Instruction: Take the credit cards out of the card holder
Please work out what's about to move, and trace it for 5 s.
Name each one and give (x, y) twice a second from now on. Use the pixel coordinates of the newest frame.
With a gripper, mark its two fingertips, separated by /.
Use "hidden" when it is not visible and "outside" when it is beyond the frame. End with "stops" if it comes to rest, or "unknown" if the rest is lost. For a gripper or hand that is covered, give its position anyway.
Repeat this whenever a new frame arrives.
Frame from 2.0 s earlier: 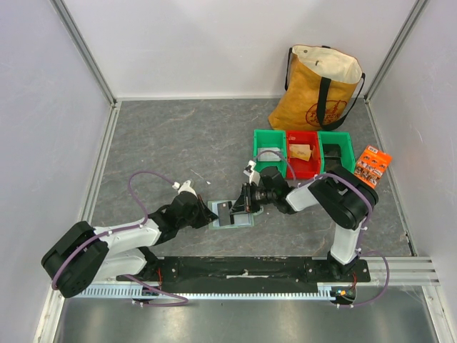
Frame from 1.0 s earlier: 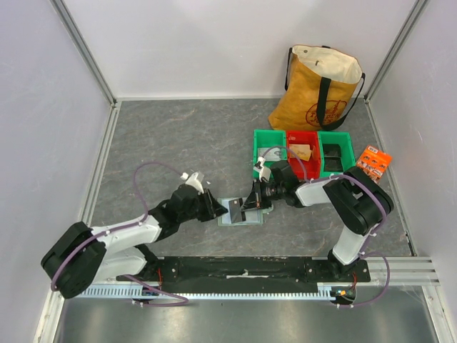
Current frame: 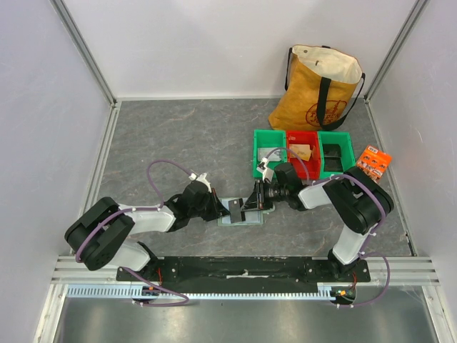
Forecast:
black credit card: (237, 210) (237, 210) (240, 209) (247, 207) (257, 194) (249, 203) (244, 208) (242, 210) (236, 200) (227, 180) (231, 164)
robot's left gripper: (229, 213)/(229, 213) (229, 213)/(229, 213) (229, 213)/(229, 213) (229, 213)/(229, 213) (222, 190)/(238, 193) (235, 179)/(242, 198) (240, 198)/(240, 207) (240, 200)/(240, 205) (241, 203)/(241, 203) (226, 175)/(226, 175) (222, 159)/(222, 159)
robot's right gripper: (242, 209)/(243, 209) (243, 209)/(243, 209) (242, 209)/(242, 209) (254, 206)/(254, 206) (262, 192)/(262, 192) (251, 198)/(251, 198) (247, 205)/(247, 205) (246, 207)/(246, 207) (244, 204)/(244, 203) (248, 191)/(260, 172) (240, 183)/(246, 175)

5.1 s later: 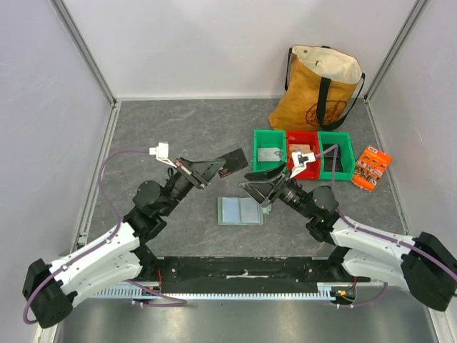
black credit card: (232, 162) (239, 159) (243, 161) (263, 154) (310, 145) (337, 151) (334, 151) (333, 151) (332, 152) hidden (332, 152)
robot's left gripper: (224, 159)/(224, 159) (230, 156)/(230, 156) (235, 160)/(235, 160) (224, 161)/(230, 159) (192, 156)/(206, 154) (183, 168)/(200, 170) (183, 169)/(200, 171) (184, 169)/(200, 172) (185, 170)/(201, 173) (194, 176)/(207, 178) (225, 201)/(234, 202)
robot's right gripper: (239, 183)/(245, 174) (243, 172)/(244, 167) (242, 166)/(242, 166) (260, 155)/(260, 155) (313, 147)/(313, 147) (338, 153)/(338, 153) (331, 148)/(331, 148) (329, 148)/(331, 151) (331, 148)/(342, 159) (287, 155)/(300, 158) (260, 190)/(268, 189)

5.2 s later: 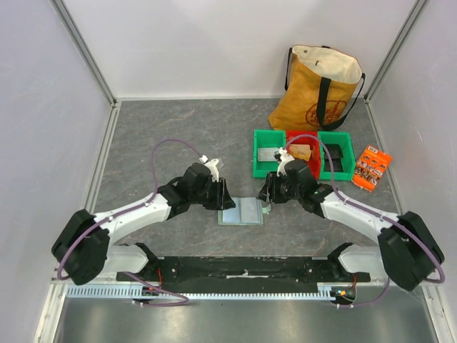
robot's left gripper: (229, 204)/(234, 205) (228, 216)/(228, 216) (229, 216)/(229, 216) (230, 217)/(230, 217) (224, 218)/(224, 217) stops
robot's right gripper: (257, 196)/(264, 196) (253, 204)/(258, 203) (251, 207)/(255, 206) (247, 205)/(249, 205) (253, 202)/(257, 202) (252, 205)/(255, 204) (251, 205)/(251, 205) (252, 202)/(254, 202) (253, 204)/(255, 204) (252, 204)/(252, 204) (246, 204)/(248, 203)

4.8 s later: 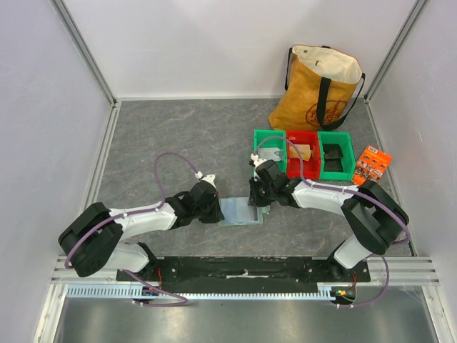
gold credit card: hidden hidden (248, 209) (248, 209) (246, 211) (242, 212) (242, 212) (241, 212) (240, 212) (239, 213) (236, 214)
robot's left gripper: (223, 218)/(223, 218) (223, 218)/(223, 218) (223, 218)/(223, 218) (227, 218)/(227, 218) (213, 219)/(217, 219) (223, 209)/(230, 208) (228, 210)/(235, 208) (233, 214)/(236, 213) (233, 216)/(235, 215) (233, 217)/(233, 217) (231, 218)/(231, 218)
robot's right gripper: (249, 204)/(249, 203) (245, 205)/(248, 204) (240, 208)/(248, 205) (224, 211)/(232, 207) (223, 207)/(230, 203) (245, 203)/(248, 203) (246, 207)/(246, 207) stops

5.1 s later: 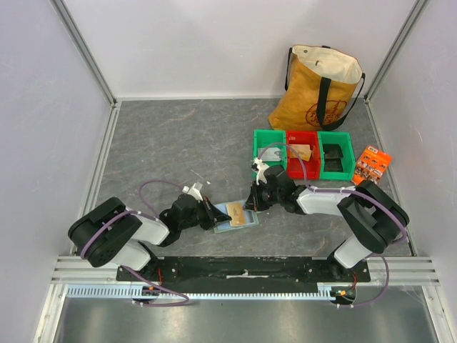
gold credit card: (236, 214) (234, 216) (235, 216) (235, 216) (233, 216) (229, 216) (225, 209) (222, 202) (224, 201) (231, 197) (265, 168)
robot's left gripper: (231, 218)/(231, 218) (229, 219)/(229, 219) (230, 219)/(230, 219) (230, 219)/(230, 219) (227, 221)/(227, 221) (224, 220)/(224, 220) (217, 211)/(217, 211) (216, 207)/(216, 207) (218, 206)/(218, 206) (218, 209)/(219, 208) (193, 186)/(210, 182)
robot's right gripper: (245, 207)/(245, 207) (246, 206)/(246, 206) (241, 209)/(241, 209) (243, 211)/(243, 211) (243, 211)/(243, 211) (243, 211)/(243, 211) (247, 208)/(248, 208) (235, 205)/(243, 203) (229, 201)/(230, 201) (232, 200)/(232, 200) (268, 166)/(268, 166)

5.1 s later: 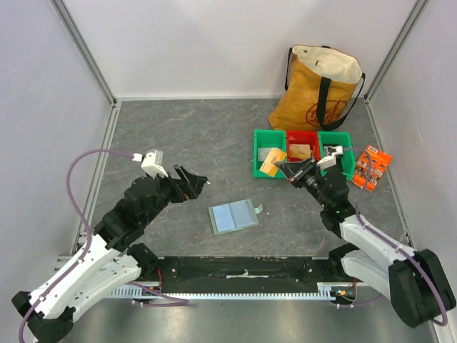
gold credit card: (273, 162) (281, 159) (285, 158) (288, 157) (291, 156) (295, 155) (298, 154) (300, 157) (301, 162) hidden hidden
robot's left gripper: (186, 180)/(205, 177) (159, 177)/(183, 174) (152, 176)/(175, 173) (149, 175)/(172, 171) (152, 175)/(174, 171) (155, 175)/(177, 172) (156, 175)/(178, 172) (156, 176)/(178, 172) (162, 177)/(184, 174) (206, 195)/(220, 195) (223, 215)/(234, 214)
robot's right gripper: (277, 163)/(277, 163) (307, 161)/(307, 161) (307, 150)/(307, 150) (298, 147)/(298, 148) (292, 137)/(297, 153) (297, 137)/(312, 150) (286, 142)/(299, 146) (305, 147)/(310, 149) (304, 138)/(312, 141) (257, 178)/(264, 177) (247, 201)/(252, 200)

